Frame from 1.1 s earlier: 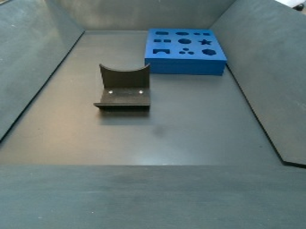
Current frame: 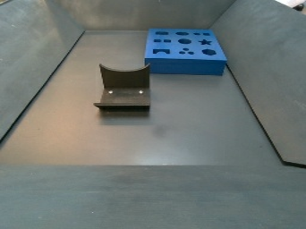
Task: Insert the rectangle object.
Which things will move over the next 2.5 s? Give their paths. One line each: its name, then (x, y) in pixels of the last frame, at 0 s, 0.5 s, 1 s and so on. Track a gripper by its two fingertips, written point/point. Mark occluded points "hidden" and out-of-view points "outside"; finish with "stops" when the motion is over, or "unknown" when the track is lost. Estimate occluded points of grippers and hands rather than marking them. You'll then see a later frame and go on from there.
light blue rectangular peg: hidden (166, 2) (164, 11) (162, 16) (162, 22) (161, 28)
robot gripper: outside outside (156, 8)/(172, 8) (155, 13)/(170, 13) (155, 19)/(169, 19) (154, 26)/(168, 26)

